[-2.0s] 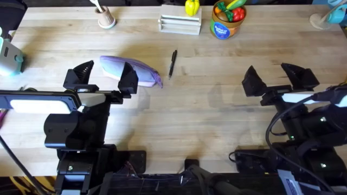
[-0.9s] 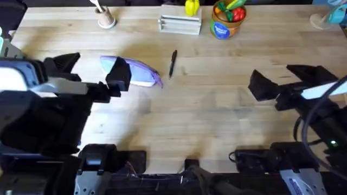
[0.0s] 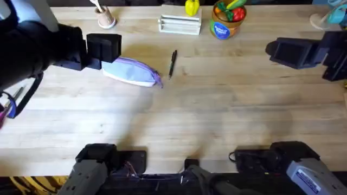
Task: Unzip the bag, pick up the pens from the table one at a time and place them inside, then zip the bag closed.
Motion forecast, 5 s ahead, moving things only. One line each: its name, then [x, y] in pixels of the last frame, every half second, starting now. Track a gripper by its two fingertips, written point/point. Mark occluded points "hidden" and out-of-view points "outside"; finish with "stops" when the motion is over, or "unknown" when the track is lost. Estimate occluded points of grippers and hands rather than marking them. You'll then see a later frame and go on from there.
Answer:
robot's left gripper: [66, 25]/[110, 35] [77, 26]/[111, 47] [84, 24]/[108, 54] [90, 40]/[106, 62] [100, 48]/[112, 69] [109, 49]/[117, 70] [111, 51]/[119, 72] [111, 55]/[118, 72] [107, 57]/[113, 70] [110, 62]/[110, 62] [110, 62]/[110, 62]
robot's right gripper: [270, 44]/[302, 44] [257, 45]/[287, 39] [258, 36]/[289, 30] [258, 36]/[289, 30] [257, 36]/[288, 30] [251, 40]/[279, 35] [251, 40]/[280, 35] [251, 40]/[280, 35] [251, 40]/[280, 35] [251, 40]/[280, 35] [236, 44]/[261, 42]

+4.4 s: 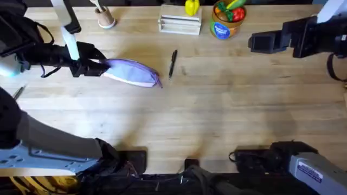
robot's right gripper: [251, 40]/[280, 35] [249, 39]/[277, 38] [189, 65]/[210, 55] [159, 80]/[176, 66] [150, 88]/[165, 74] [147, 87]/[162, 73] [150, 85]/[160, 76] [155, 80]/[156, 79] [155, 78]/[156, 78] [149, 62]/[149, 62] [142, 59]/[147, 55]

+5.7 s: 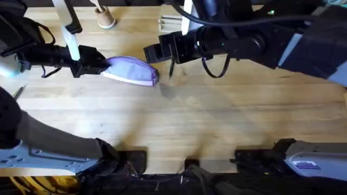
purple zippered pencil bag: [128, 71] [128, 71] [128, 71] [128, 71] [128, 71] [130, 69] [133, 64] [132, 64] [132, 65] stops
robot's right gripper: [153, 54]/[179, 49] [142, 78]/[166, 74] [143, 73]/[159, 72] [150, 72]/[156, 72] [153, 72]/[153, 72] [155, 62]/[155, 62] [160, 53]/[160, 53] [158, 52]/[158, 52] [158, 54]/[158, 54] [154, 50]/[154, 50] [138, 47]/[138, 47]

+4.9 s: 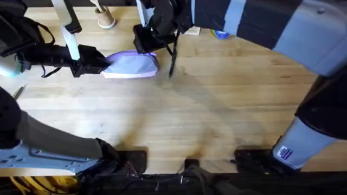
robot's left gripper: [110, 62]/[110, 62] [108, 62]/[108, 62] [106, 62]/[106, 62] [107, 62]/[107, 62] [103, 51]/[113, 71] [84, 34]/[98, 58] [75, 37]/[92, 61] stops
robot's right gripper: [145, 49]/[145, 49] [122, 48]/[122, 48] [103, 52]/[103, 52] [101, 46]/[123, 37] [117, 43]/[128, 33] [123, 41]/[123, 41] [127, 50]/[127, 50] [124, 49]/[124, 49] [123, 61]/[123, 61] [124, 64]/[124, 64] [124, 65]/[124, 65]

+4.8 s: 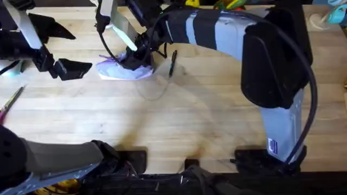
black pen: [173, 64] [173, 64] [173, 64] [173, 64] [173, 64] [173, 64] [172, 59] [171, 49] [169, 40] [152, 44] [131, 53]
robot's right gripper: [124, 65]/[124, 65] [124, 76]/[126, 56] [124, 72]/[128, 52] [138, 48]/[149, 27] [156, 40]/[178, 30] [168, 58]/[190, 60] [168, 59]/[189, 60] [181, 59]/[181, 59] [173, 39]/[174, 39] [138, 34]/[138, 34] [126, 50]/[126, 50]

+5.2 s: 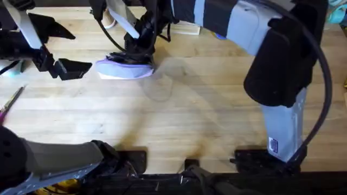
black pen: [126, 56] [128, 58] hidden hidden hidden [130, 60] stops
robot's left gripper: [75, 37]/[92, 61] [75, 37]/[92, 61] [75, 37]/[92, 61] [75, 37]/[92, 61] [75, 37]/[92, 61] [74, 48]/[88, 69] [74, 59]/[87, 77] [68, 61]/[82, 79] [68, 61]/[82, 79] [68, 61]/[82, 79] [80, 60]/[91, 79]
robot's right gripper: [125, 57]/[125, 57] [128, 61]/[128, 61] [121, 67]/[121, 64] [121, 74]/[121, 54] [102, 43]/[116, 29] [89, 32]/[112, 29] [91, 55]/[113, 51] [88, 63]/[110, 59] [94, 62]/[101, 61] [96, 60]/[96, 60] [98, 54]/[98, 54]

